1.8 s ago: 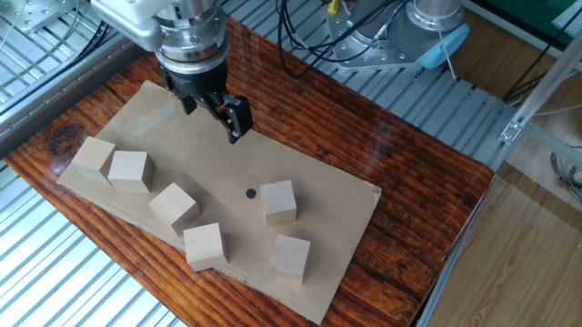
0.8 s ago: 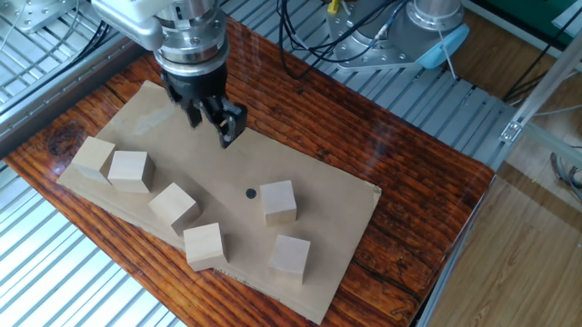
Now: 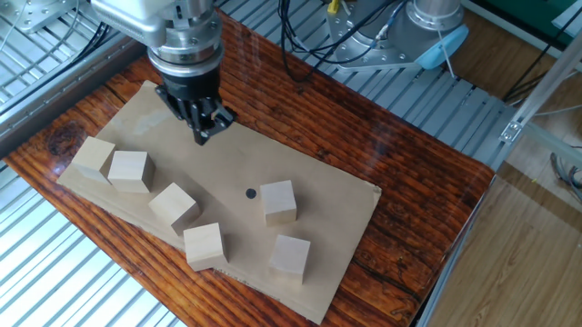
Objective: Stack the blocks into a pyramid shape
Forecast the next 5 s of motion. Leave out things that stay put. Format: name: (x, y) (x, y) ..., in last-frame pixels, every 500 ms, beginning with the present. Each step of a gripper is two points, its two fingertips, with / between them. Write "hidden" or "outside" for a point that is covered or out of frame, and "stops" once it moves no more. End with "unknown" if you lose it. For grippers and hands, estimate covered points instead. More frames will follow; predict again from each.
gripper: (202, 139)/(202, 138) (184, 138)/(183, 138) (173, 125)/(172, 125) (174, 121)/(173, 121) (208, 129)/(208, 129) (200, 123)/(199, 122) (186, 112)/(185, 111) (172, 124)/(171, 124) (162, 141)/(162, 141) (156, 156)/(155, 156) (159, 162)/(158, 162)

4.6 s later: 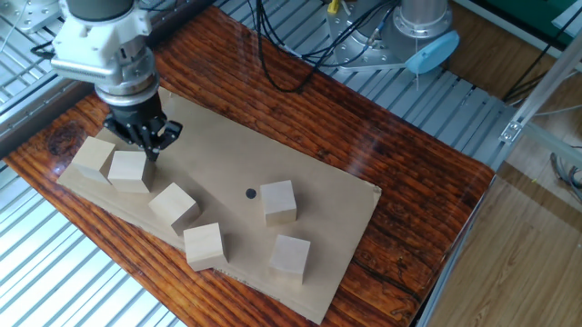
gripper: (155, 158)/(154, 157) (161, 161)/(160, 161) (162, 162)/(162, 162) (154, 169)/(154, 169) (143, 172)/(143, 172) (155, 169)/(155, 169) (142, 150)/(142, 150) (102, 142)/(101, 142) (67, 143)/(66, 143) (57, 145)/(57, 145) (63, 146)/(62, 146)

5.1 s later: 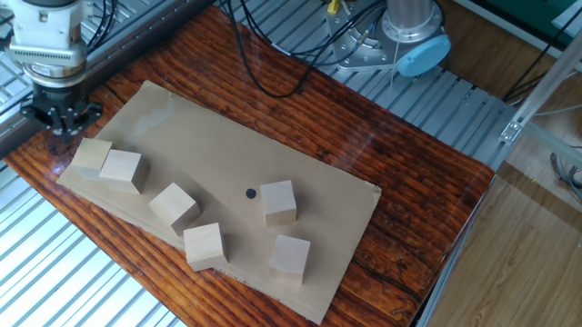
yellowish wooden cube: (93, 160) (93, 160) (93, 160) (93, 160) (95, 161) (99, 162) (101, 165) (104, 167) (108, 169) stops
pale wooden cube: (124, 173) (124, 173) (124, 173) (124, 173) (125, 174) (128, 175) (130, 178) (132, 180) (135, 183) stops
gripper: (68, 143)/(67, 143) (78, 132)/(77, 132) (69, 141)/(68, 141) (72, 151)/(71, 151) (87, 150)/(86, 150) (96, 143)/(95, 143) (97, 144)/(96, 144) (95, 151)/(94, 151) (111, 140)/(110, 140) (116, 138)/(116, 138) (92, 143)/(92, 143)

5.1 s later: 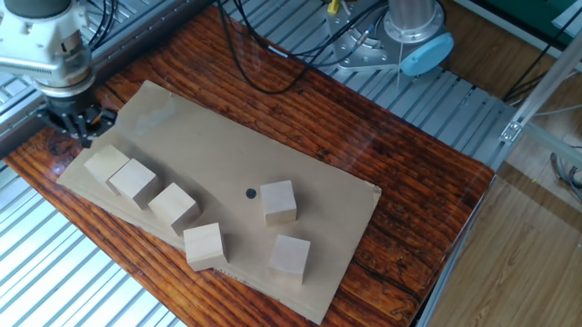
yellowish wooden cube: (109, 169) (109, 169) (110, 170) (116, 173) (121, 177) (123, 179) stops
pale wooden cube: (135, 183) (135, 183) (136, 184) (141, 188) (146, 191) (149, 194) stops
gripper: (91, 144)/(90, 144) (87, 156)/(86, 156) (93, 161)/(93, 161) (102, 165)/(101, 165) (106, 168)/(105, 168) (109, 172)/(109, 172) (110, 161)/(110, 161) (124, 150)/(124, 150) (136, 166)/(136, 166) (130, 165)/(129, 165) (133, 169)/(128, 169)

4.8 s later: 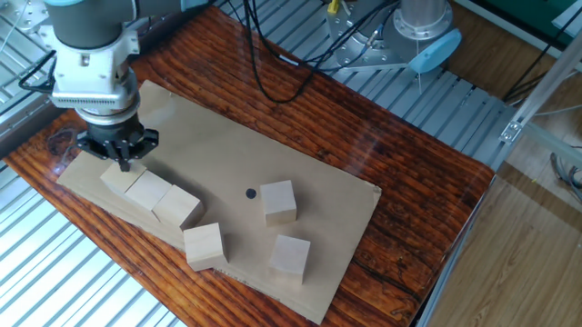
light wooden cube: (206, 247) (206, 247) (206, 247) (206, 247) (206, 247) (206, 247) (206, 246) (207, 245) (207, 244) (184, 223) (156, 198)
gripper: (127, 166)/(126, 166) (158, 178)/(135, 178) (201, 205)/(147, 208) (222, 219)/(169, 225) (232, 235)/(179, 246) (226, 244)/(173, 255) (227, 242)/(176, 253) (222, 240)/(186, 247) (216, 242)/(201, 244) (202, 227)/(197, 227) (164, 199)/(163, 199)

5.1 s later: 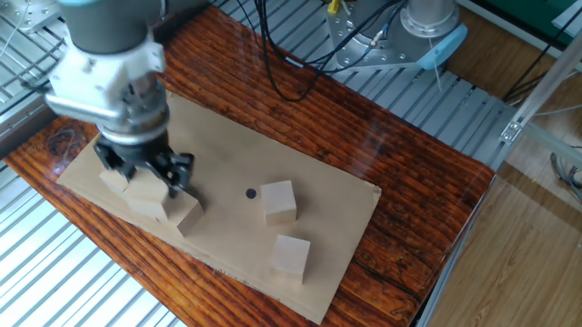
light wooden cube: (150, 193) (139, 179) (126, 175) (125, 175) (125, 175) (125, 175) (125, 175) (129, 178) stops
gripper: (157, 192)/(157, 192) (144, 175)/(143, 175) (125, 172)/(124, 172) (126, 175)/(125, 175) (132, 173)/(128, 170) (147, 177)/(122, 162) (152, 177)/(118, 159) (155, 178)/(116, 158) (155, 177)/(114, 158) (159, 171)/(118, 152) (160, 168)/(122, 149)

